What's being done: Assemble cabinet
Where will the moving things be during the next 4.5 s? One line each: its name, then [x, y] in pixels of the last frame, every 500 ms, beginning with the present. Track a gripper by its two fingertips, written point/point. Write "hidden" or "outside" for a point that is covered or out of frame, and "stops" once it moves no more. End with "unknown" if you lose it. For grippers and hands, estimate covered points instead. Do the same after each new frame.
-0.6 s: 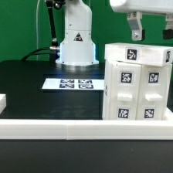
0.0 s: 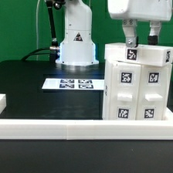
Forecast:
gripper: [133, 46]/[150, 45] [129, 52]/[149, 49] [132, 50]/[148, 49] [128, 50]/[151, 50] [124, 50]/[153, 50] [123, 49]/[151, 49] [126, 49]/[147, 50] [130, 49]/[143, 50] [137, 49]/[137, 50] [141, 49]/[139, 51]

